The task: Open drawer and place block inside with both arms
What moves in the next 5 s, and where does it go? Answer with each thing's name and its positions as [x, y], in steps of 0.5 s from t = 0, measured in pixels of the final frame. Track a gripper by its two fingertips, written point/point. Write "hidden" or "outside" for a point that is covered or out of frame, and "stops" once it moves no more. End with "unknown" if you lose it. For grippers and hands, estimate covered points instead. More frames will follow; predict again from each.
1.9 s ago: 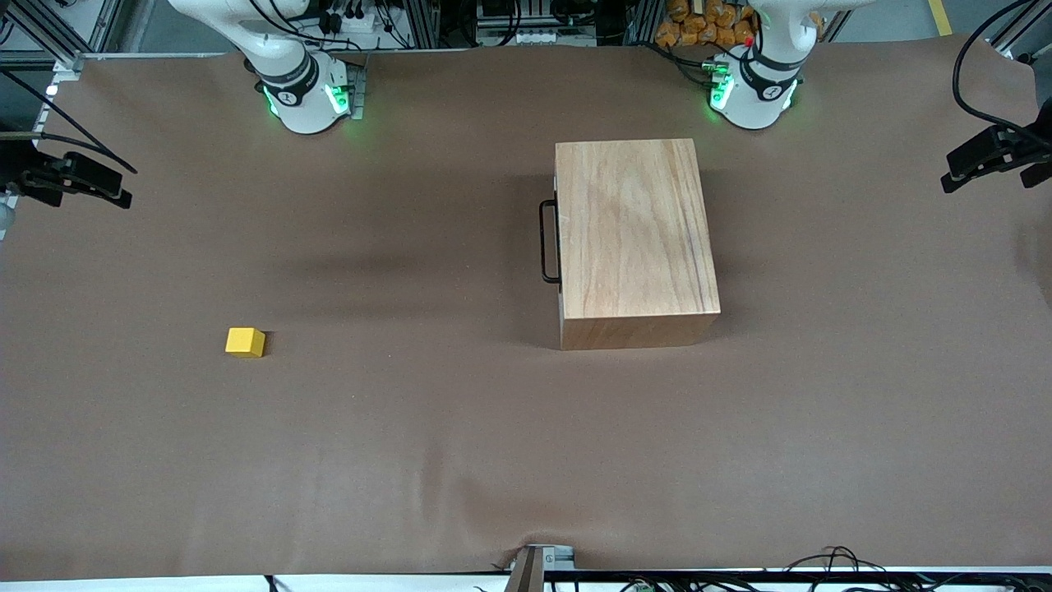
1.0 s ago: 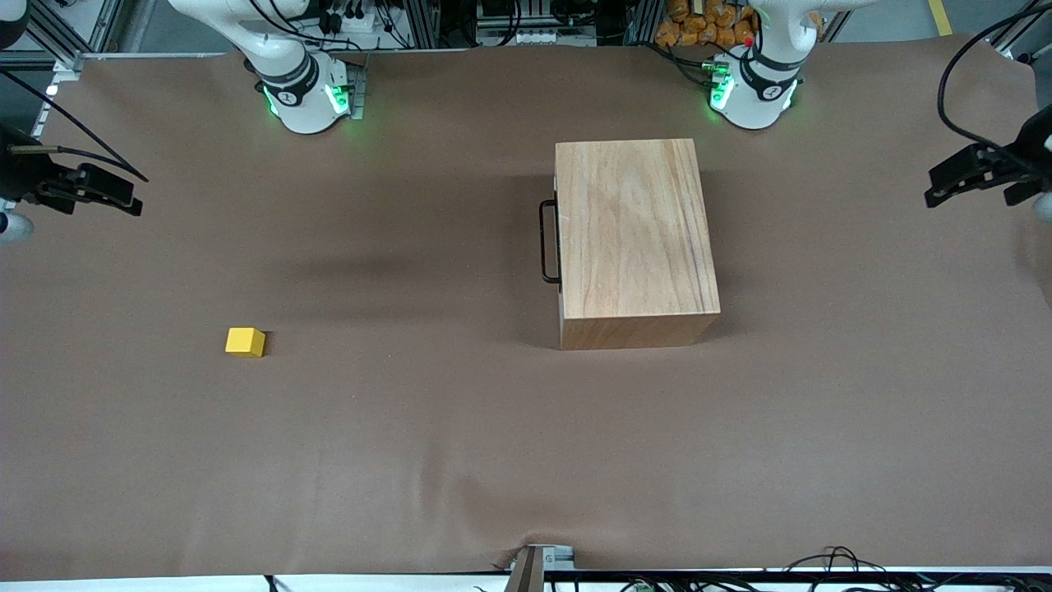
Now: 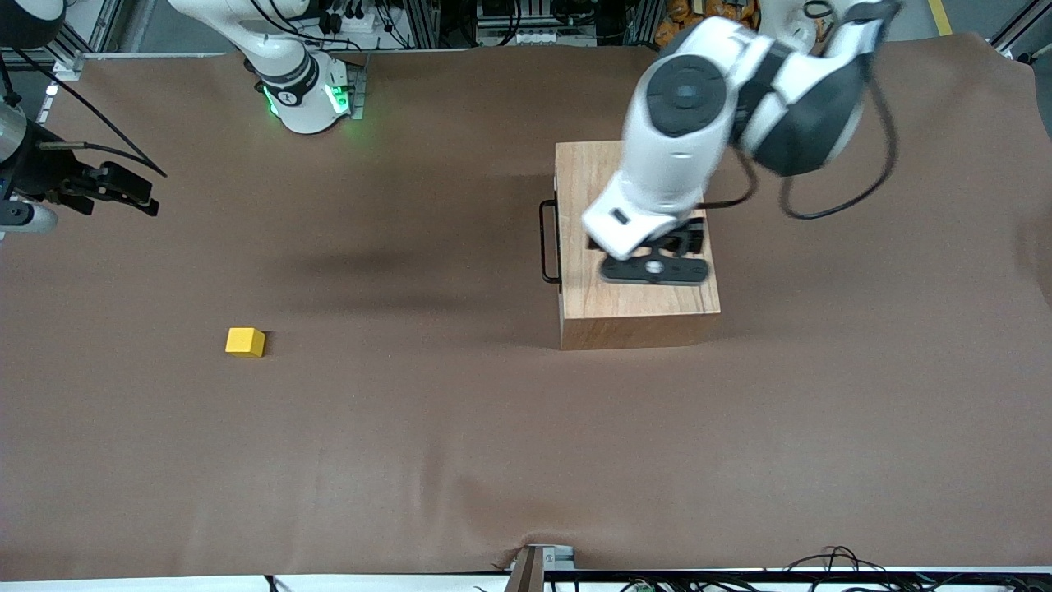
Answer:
wooden drawer with black handle: [625, 242] [625, 242] [625, 242] [625, 242] [625, 242] [625, 242] [625, 242] [625, 242] [622, 242] [615, 242] [600, 242]
robot's left gripper: [607, 254]/[667, 256] [535, 264]/[591, 264] [484, 249]/[536, 247] [486, 244]/[533, 241] [497, 236]/[541, 228] [500, 240]/[543, 232] [503, 245]/[545, 234] [499, 251]/[542, 240] [500, 253]/[542, 243] [490, 259]/[533, 249] [476, 263]/[520, 255]
robot's right gripper: [95, 209]/[155, 210] [116, 211]/[174, 211] [148, 228]/[202, 227] [176, 251]/[227, 251] [182, 259]/[233, 258] [186, 260]/[236, 259] [190, 261]/[239, 260] [200, 279]/[247, 279] [221, 315]/[265, 315] [234, 332]/[274, 334] [232, 335]/[273, 336]

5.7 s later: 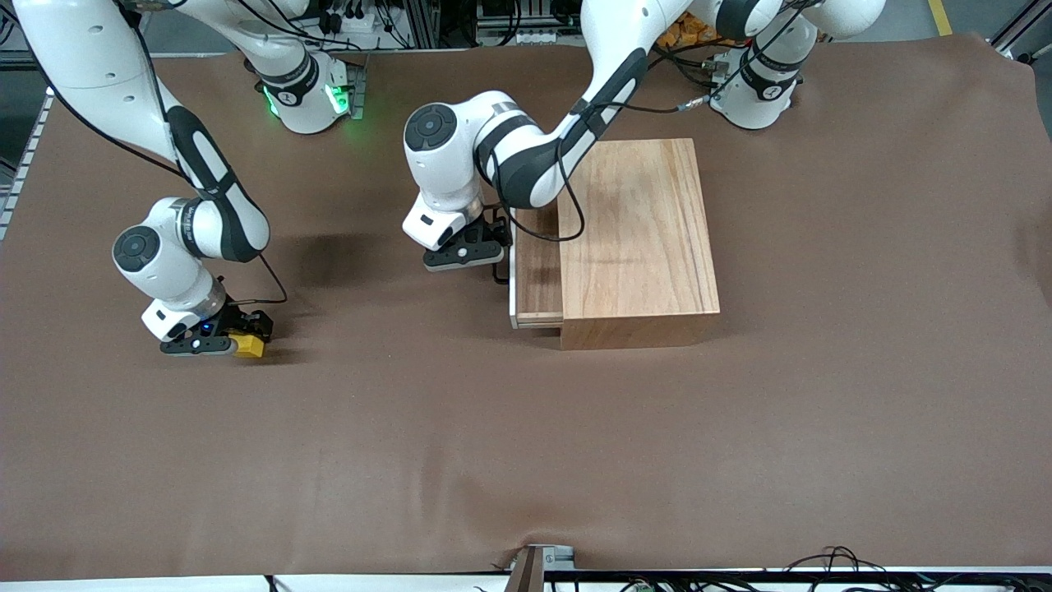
yellow block: [245, 344] [243, 345] [240, 342] [228, 315] [214, 285] [224, 261] [316, 259] [408, 257] [477, 252] [508, 260] [516, 265]
wooden drawer with black handle: [577, 242] [568, 242] [555, 242] stops
robot's left gripper: [450, 260]/[495, 253] [441, 257]/[487, 250] [426, 254]/[472, 247] [418, 256]/[466, 247] [480, 253]/[535, 235] [615, 238]/[679, 216] [786, 205]/[853, 188] [911, 183]/[979, 169] [956, 172]/[1024, 159] [926, 176]/[995, 167] [911, 202]/[982, 198]
robot's right gripper: [228, 340]/[265, 338] [235, 342]/[260, 340] [233, 339]/[258, 337] [208, 299]/[235, 294] [178, 253]/[206, 246] [216, 256]/[243, 248] [316, 254]/[346, 248] [415, 257]/[445, 253] [464, 252]/[493, 251] [497, 258]/[525, 258] [500, 260]/[539, 261]

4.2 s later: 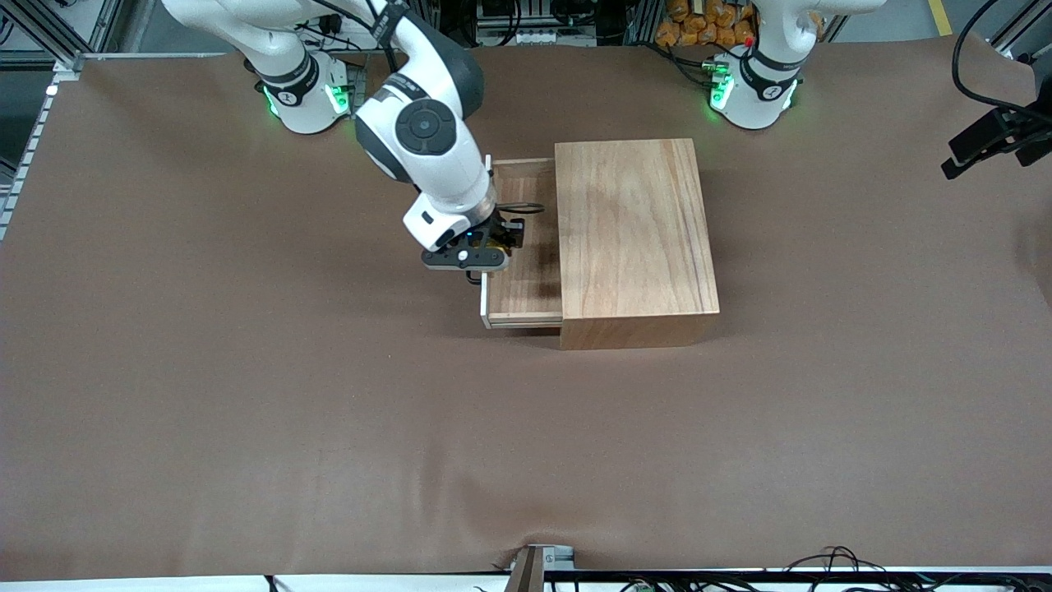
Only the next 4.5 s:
yellow block: [491, 250] [515, 264] stops
robot's left gripper: [950, 173]/[1018, 160] [917, 183]/[986, 175] [907, 210]/[978, 205] [913, 227]/[986, 222] [920, 228]/[994, 223] [923, 228]/[996, 223] [927, 229]/[1000, 224] [914, 225]/[986, 221] [905, 204]/[978, 201] [907, 192]/[980, 189]
robot's right gripper: [478, 251]/[507, 251] [502, 259]/[530, 259] [497, 260]/[544, 262] [481, 253]/[531, 261] [409, 264]/[465, 265] [307, 280]/[366, 272] [183, 263]/[246, 246] [99, 238]/[166, 229] [64, 230]/[130, 224] [44, 211]/[113, 206]

